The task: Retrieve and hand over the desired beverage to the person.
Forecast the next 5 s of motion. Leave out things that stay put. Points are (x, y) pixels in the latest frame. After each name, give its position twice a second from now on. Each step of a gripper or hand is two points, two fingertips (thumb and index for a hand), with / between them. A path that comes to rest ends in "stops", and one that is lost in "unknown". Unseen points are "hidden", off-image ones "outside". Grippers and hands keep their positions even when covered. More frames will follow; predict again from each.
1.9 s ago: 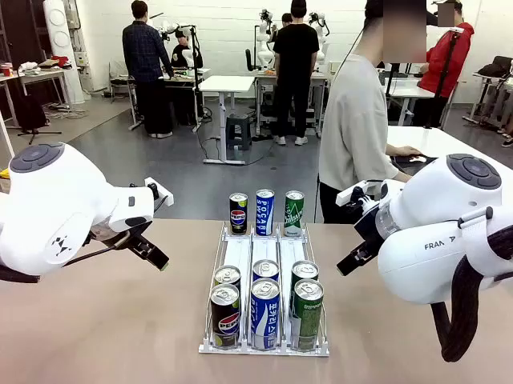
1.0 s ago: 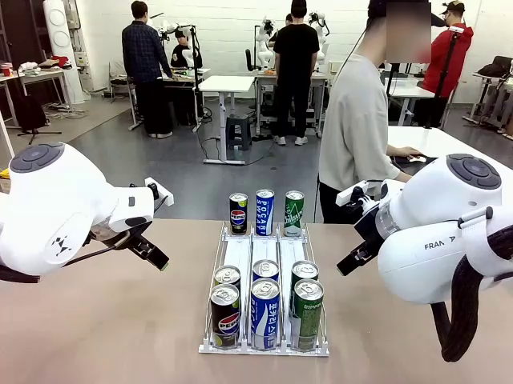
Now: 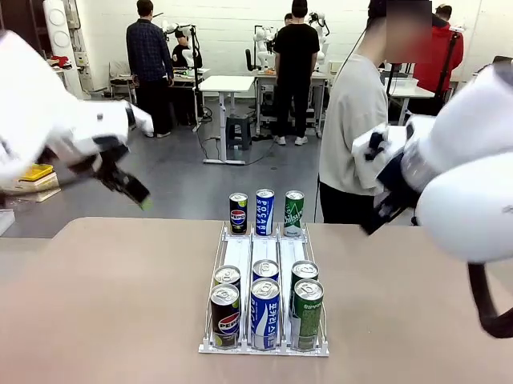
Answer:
black serving tray: (442, 174) (442, 174) (436, 168) (427, 162) (407, 157) (378, 157) (344, 156) (291, 155) (276, 154) (268, 155) (259, 156)
hand on the left: outside (460, 188)/(470, 192) (450, 180)/(460, 185) (434, 170)/(443, 176) (398, 160)/(407, 169) (349, 153)/(354, 163) (297, 147)/(300, 157) (241, 144)/(244, 150) (222, 142)/(226, 148) (211, 143)/(215, 150) (199, 144)/(202, 152)
hand on the right: outside (402, 154)/(414, 152) (402, 148)/(415, 147) (403, 143)/(416, 142) (399, 141)/(412, 140) (389, 144)/(402, 145) (375, 147)/(385, 149) (343, 149)/(342, 156) (339, 150)/(335, 157) (332, 148)/(328, 156) (323, 147)/(318, 154)
robot's left gripper: (144, 201)/(116, 184) (133, 165)/(104, 148) (100, 159)/(88, 156) outside outside stops
robot's right gripper: (399, 204)/(368, 227) (423, 163)/(387, 188) (438, 176)/(414, 188) outside outside stops

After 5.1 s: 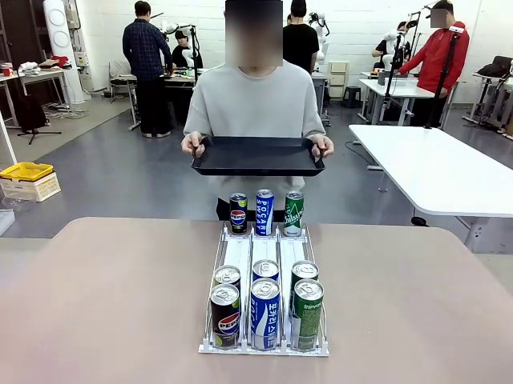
green Chilsung cider can: (293, 214) (293, 214) (293, 214) (293, 214) (293, 214) (293, 214) (294, 204) (295, 168) (296, 127) (298, 127) (297, 147)
hand on the left: (196, 145)/(200, 152) (200, 143)/(202, 150) (206, 144)/(206, 151) (208, 146)/(207, 152) stops
hand on the right: (321, 146)/(317, 154) (320, 146)/(317, 153) (322, 148)/(319, 154) (319, 147)/(321, 154) (309, 150)/(321, 159) (293, 179)/(309, 188) (287, 182)/(306, 189) (288, 143)/(308, 151) (290, 98)/(311, 108) (291, 98)/(313, 107) (290, 119)/(311, 130)

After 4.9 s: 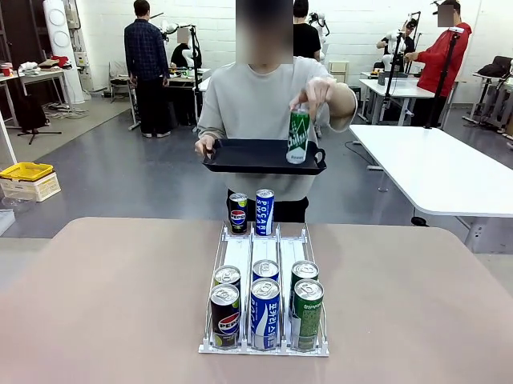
green Chilsung cider can: (298, 136) (294, 190) (293, 201) (291, 211) stops
hand on the left: (209, 149)/(208, 155) (208, 150)/(208, 156) (206, 150)/(205, 157) (203, 151)/(202, 158) (201, 152)/(200, 159) (199, 153)/(198, 160) (203, 150)/(202, 157) (207, 146)/(206, 153) (210, 144)/(209, 151) stops
hand on the right: (291, 107)/(313, 118) (286, 167)/(305, 174) (299, 161)/(316, 175) (312, 156)/(327, 175) (307, 152)/(313, 163) (303, 149)/(308, 159) (307, 146)/(312, 155) (313, 142)/(318, 151) outside outside outside
robot's right gripper: outside outside outside (457, 197)/(418, 198) (403, 248)/(351, 245) (403, 244)/(351, 242) (394, 252)/(342, 252) (362, 280)/(310, 280) (343, 292)/(295, 293) (333, 297)/(285, 297) (335, 298)/(287, 298)

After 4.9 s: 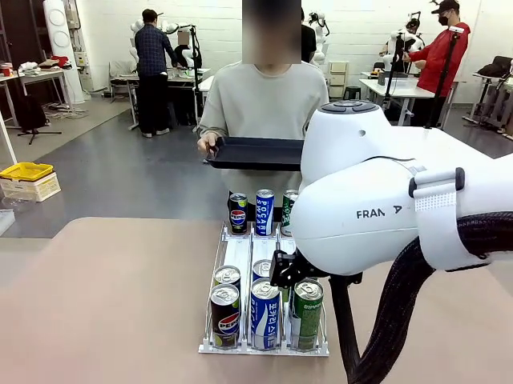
black serving tray: (267, 154) (266, 154) (266, 155) (266, 155) (267, 155) (267, 154) (266, 153) (265, 152) (266, 150) (267, 150) (265, 169)
green Chilsung cider can: (306, 315) (306, 315) (306, 315) (306, 315) (307, 315) (307, 315) (320, 288) (332, 236) (324, 149) (313, 132) (309, 134)
green Chilsung cider can: (303, 294) (303, 294) (303, 294) (303, 294) (303, 294) (303, 294) (304, 304) (305, 315) stops
hand on the left: (212, 145)/(211, 152) (212, 145)/(210, 152) (212, 145)/(210, 152) (212, 146)/(210, 153) (212, 145)/(211, 152) (212, 144)/(211, 151) (211, 143)/(211, 150) (210, 142)/(211, 150) (209, 139)/(209, 148) (204, 138)/(204, 149) (192, 154)/(192, 168)
hand on the right: outside outside outside outside outside outside outside outside outside (333, 139)/(335, 151) (341, 154)/(341, 171)
robot's right gripper: (335, 299)/(287, 299) (339, 297)/(291, 295) (340, 299)/(292, 297) (338, 302)/(291, 300) (318, 305)/(304, 305) (312, 303)/(302, 303) (325, 303)/(295, 304) (359, 223)/(319, 225) (341, 112)/(302, 111) (332, 117)/(298, 116) (327, 118)/(293, 116)

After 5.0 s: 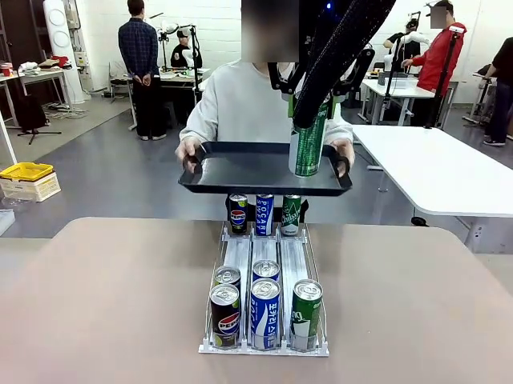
black serving tray: (265, 169) (264, 179) (263, 188) (265, 189) (267, 189) (268, 187) (269, 186) (269, 188) (269, 187) (269, 179) (267, 156)
green Chilsung cider can: (309, 134) (309, 134) (310, 134) (310, 132) (308, 138) (305, 152) (304, 162) (303, 169) (302, 168) (301, 160) (295, 140)
hand on the left: (192, 154)/(192, 168) (186, 163)/(186, 179) (182, 171)/(182, 188) (184, 172)/(183, 190) (185, 172)/(185, 189) (187, 169)/(186, 186) (188, 168)/(188, 184) (190, 170)/(189, 186) (190, 170)/(189, 186) (191, 163)/(191, 178) (197, 142)/(198, 155)
hand on the right: (341, 154)/(341, 171) (341, 162)/(343, 181) (342, 167)/(344, 190) (343, 164)/(346, 192) (345, 162)/(348, 192) (346, 161)/(350, 189) (346, 161)/(350, 189) (345, 165)/(350, 193) (344, 163)/(349, 191) (342, 154)/(347, 181) (337, 141)/(340, 156)
robot's right gripper: (327, 118)/(293, 116) (329, 117)/(295, 115) (328, 117)/(294, 115) (328, 116)/(297, 113) (322, 126)/(296, 122) (320, 139)/(296, 135) (317, 153)/(293, 150) (320, 153)/(290, 150) (324, 151)/(285, 147) (331, 133)/(289, 129) (356, 141)/(303, 140)

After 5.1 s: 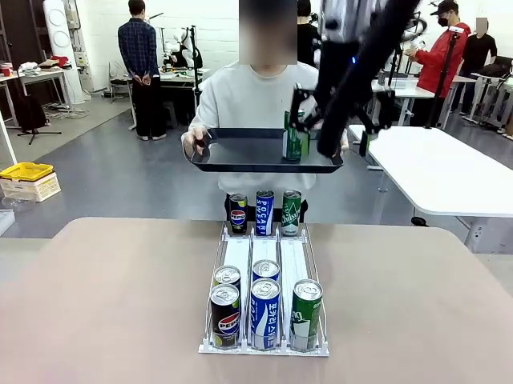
black serving tray: (266, 150) (261, 146) (258, 157) (259, 161) stops
green Chilsung cider can: (293, 135) (284, 131) (279, 143) (280, 147) (278, 146) (277, 144) (277, 144) (277, 145) stops
blue Pocari Sweat can: (265, 213) (265, 213) (265, 213) (265, 213) (265, 213) (265, 213) (265, 213) (265, 213) (262, 200) (267, 148) (270, 125)
hand on the left: (199, 138)/(200, 150) (202, 134)/(202, 144) (202, 149)/(201, 156) (204, 154)/(202, 162) stops
hand on the right: (336, 138)/(339, 150) (319, 134)/(321, 146) (317, 150)/(317, 159) (312, 154)/(317, 162) (313, 154)/(315, 162) (315, 142)/(320, 157) (261, 170)/(279, 178) (256, 192)/(277, 199) (254, 178)/(275, 185) (259, 122)/(281, 132) (262, 98)/(285, 107)
robot's right gripper: (360, 155)/(307, 153) (365, 180)/(314, 175) (364, 175)/(312, 170) (386, 144)/(338, 133) (494, 116)/(476, 82) outside/(505, 124) outside stops

